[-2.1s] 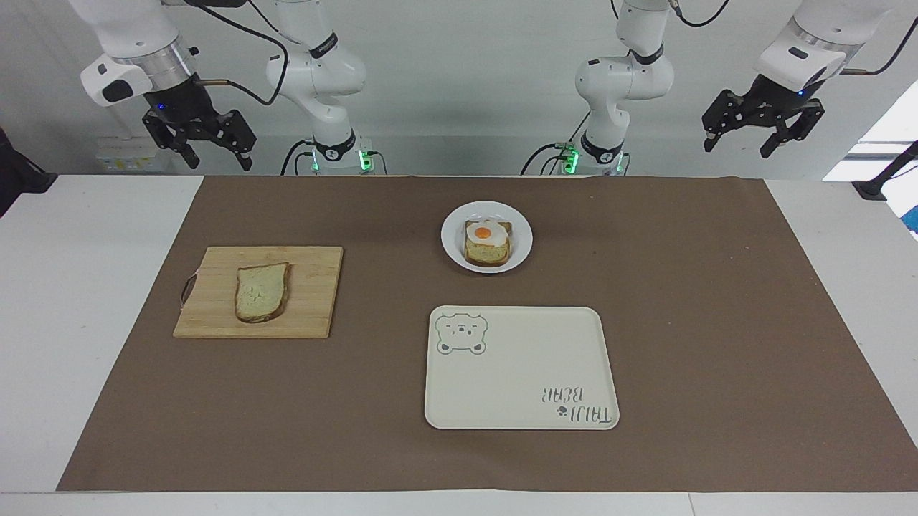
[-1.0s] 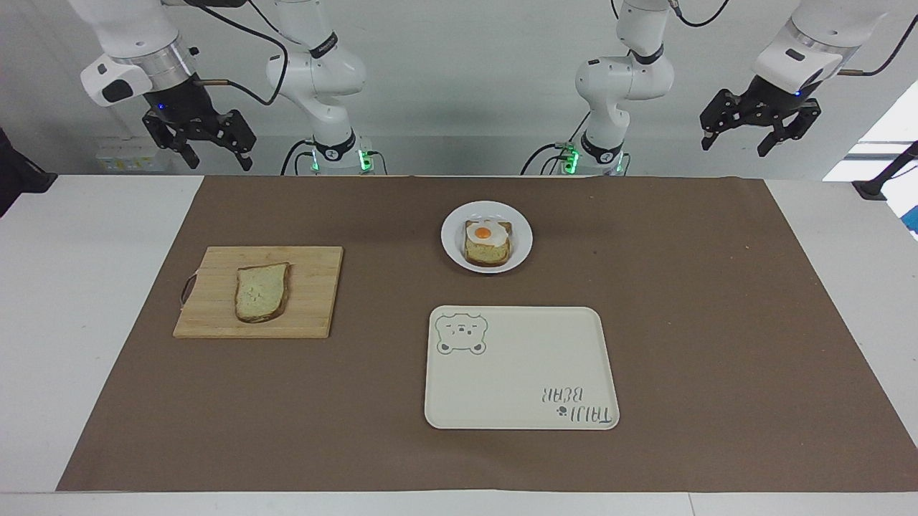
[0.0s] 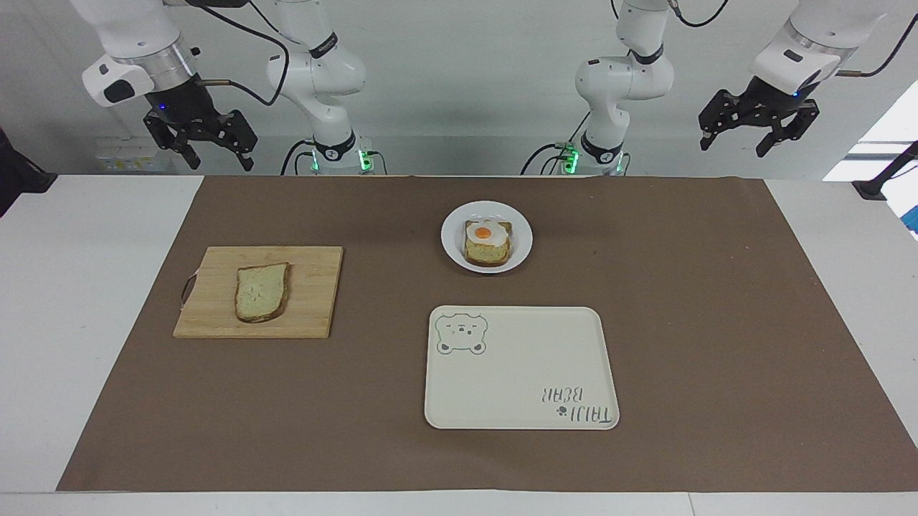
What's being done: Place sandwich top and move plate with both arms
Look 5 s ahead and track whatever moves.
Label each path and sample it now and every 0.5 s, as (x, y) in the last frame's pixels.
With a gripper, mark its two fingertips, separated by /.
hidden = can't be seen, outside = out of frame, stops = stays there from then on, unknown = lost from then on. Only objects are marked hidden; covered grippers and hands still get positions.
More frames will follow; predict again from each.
robot's right gripper: (198, 165)/(247, 167) (196, 165)/(246, 166) (196, 165)/(246, 166) (196, 165)/(246, 166) (208, 168)/(259, 167) (205, 170)/(255, 168) (205, 170)/(255, 168) (205, 185)/(256, 183) (210, 209)/(260, 208) (211, 238)/(261, 237) (209, 255)/(258, 255)

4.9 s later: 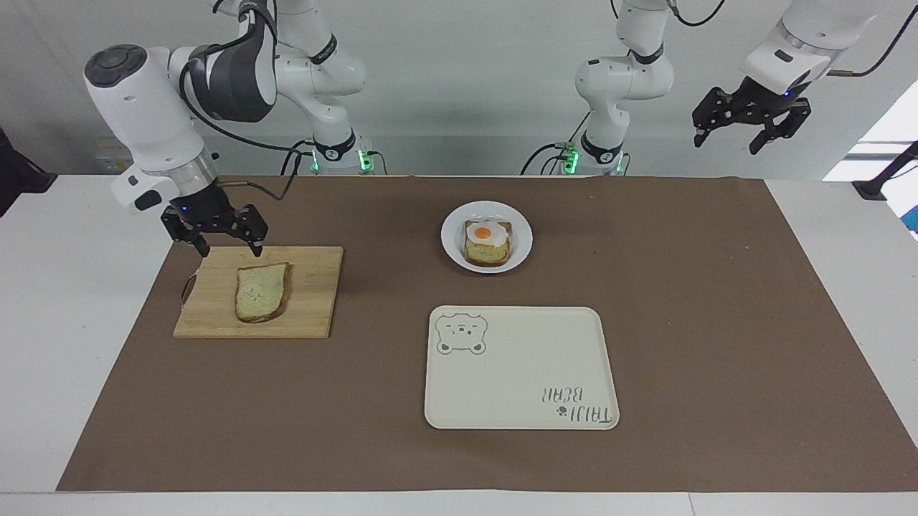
plain bread slice: (262, 291) (262, 291) (262, 291) (262, 291) (263, 292) (265, 292) (257, 298) (254, 276) (278, 255) (319, 245) (379, 243)
robot's right gripper: (208, 253)/(257, 252) (214, 283)/(261, 284) (208, 295)/(249, 296) (215, 297)/(251, 294) (231, 295)/(257, 292) (242, 294)/(246, 294) (233, 296)/(235, 295) (227, 273)/(228, 273) (253, 253)/(254, 253) (295, 246)/(296, 245) (353, 244)/(354, 244)

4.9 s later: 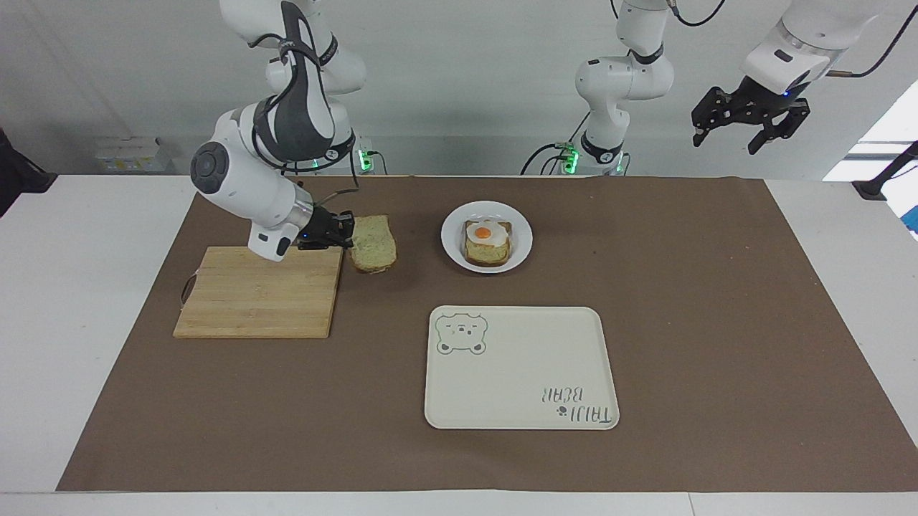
plain bread slice: (372, 244) (441, 240) (481, 231) (488, 234) stops
robot's left gripper: (698, 142)/(750, 149) (698, 142)/(750, 149) (698, 142)/(750, 149) (698, 142)/(750, 149) (698, 142)/(750, 149) (699, 142)/(750, 149) (688, 141)/(739, 149) (662, 134)/(709, 148) (624, 159)/(663, 177) (587, 201)/(616, 216) (561, 219)/(581, 235)
robot's right gripper: (347, 244)/(349, 244) (418, 237)/(419, 237) (462, 227)/(464, 227) (469, 231)/(470, 231) (469, 240)/(474, 238) (437, 255)/(469, 248) (369, 256)/(410, 251) (290, 234)/(335, 233) (227, 209)/(277, 209) (207, 179)/(260, 181) (210, 175)/(262, 174)

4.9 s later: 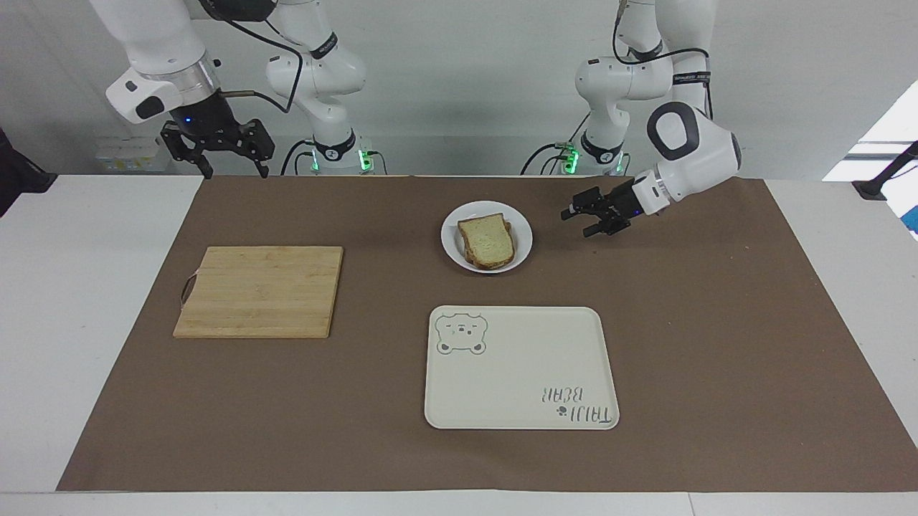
plain bread slice: (486, 239) (486, 239) (486, 239) (486, 239) (482, 239) (487, 247) (507, 274) (526, 328) (520, 356) (518, 360) (514, 363)
white round plate: (486, 236) (486, 236) (486, 236) (486, 236) (483, 236) (488, 244) (508, 272) (530, 325) (525, 351) (521, 353) (514, 351)
bread slice with fried egg: (488, 242) (488, 242) (488, 242) (487, 242) (484, 242) (489, 250) (510, 279) (530, 333) (525, 361) (521, 364) (515, 363)
robot's left gripper: (564, 218)/(585, 234) (528, 220)/(545, 237) (518, 226)/(530, 239) (513, 232)/(518, 237) (515, 235)/(515, 236) (521, 240)/(521, 240) (545, 266)/(546, 267) (573, 326)/(574, 327) (565, 349)/(566, 350) (554, 347)/(556, 348) (559, 343)/(580, 355)
robot's right gripper: (212, 174)/(264, 174) (202, 172)/(254, 171) (178, 170)/(229, 172) (186, 170)/(238, 171) stops

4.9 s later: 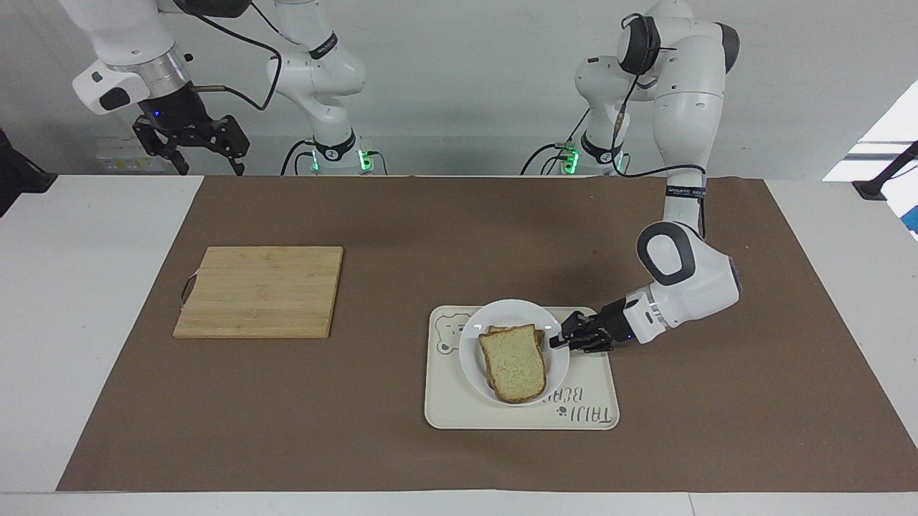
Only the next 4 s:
robot's left gripper: (556, 343)/(574, 355) (596, 318)/(632, 336) (647, 265)/(695, 280) (701, 187)/(757, 198) (729, 150)/(787, 158) (736, 143)/(792, 150) (736, 143)/(792, 150) stops

